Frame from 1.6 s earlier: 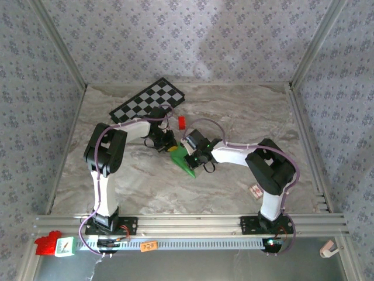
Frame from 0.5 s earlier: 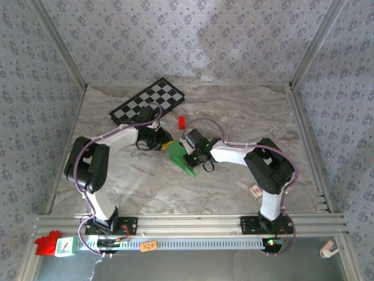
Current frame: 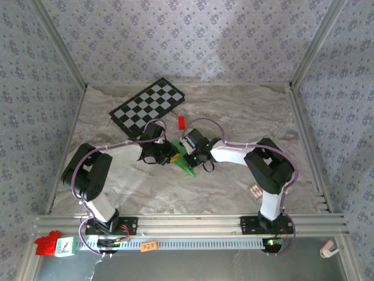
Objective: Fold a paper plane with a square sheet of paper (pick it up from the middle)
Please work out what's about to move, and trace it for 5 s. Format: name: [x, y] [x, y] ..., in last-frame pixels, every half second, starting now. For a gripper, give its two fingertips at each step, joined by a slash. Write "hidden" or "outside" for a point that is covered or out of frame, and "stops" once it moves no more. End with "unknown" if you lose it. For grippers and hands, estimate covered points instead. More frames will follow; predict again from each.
robot's left gripper: [177, 157]/[179, 155] [180, 159]/[182, 157] [178, 163]/[179, 161] stops
robot's right gripper: [188, 162]/[189, 161] [188, 162]/[189, 161] [188, 162]/[189, 161] [188, 162]/[189, 161] [187, 162]/[190, 160] [186, 156]/[190, 155] [184, 169]/[186, 169] [186, 171]/[188, 171] [187, 171]/[188, 171] [194, 177]/[195, 177] [189, 168]/[190, 168]

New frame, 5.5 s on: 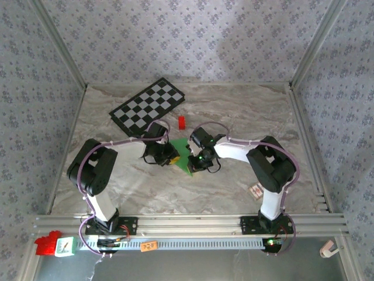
robot's left gripper: [176, 160]/[178, 158] [182, 161]/[184, 160] [181, 163]/[182, 163] [181, 163]/[182, 163] [179, 163]/[181, 162] [167, 156]/[169, 155] [159, 154]/[163, 150] [168, 160]/[172, 155] [171, 160]/[173, 156] [174, 158]/[176, 156] [174, 154]/[175, 152]
robot's right gripper: [191, 171]/[192, 171] [191, 171]/[192, 171] [189, 167]/[190, 167] [186, 169]/[187, 169] [187, 172]/[188, 171] [187, 171]/[188, 171] [183, 160]/[187, 159] [185, 159]/[189, 159] stops

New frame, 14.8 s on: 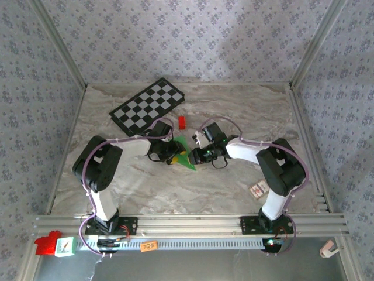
robot's left gripper: [177, 160]/[184, 154] [177, 161]/[184, 154] [177, 161]/[184, 154] [177, 160]/[184, 153] [176, 148]/[183, 142] [181, 151]/[182, 150] [185, 153]/[186, 152] stops

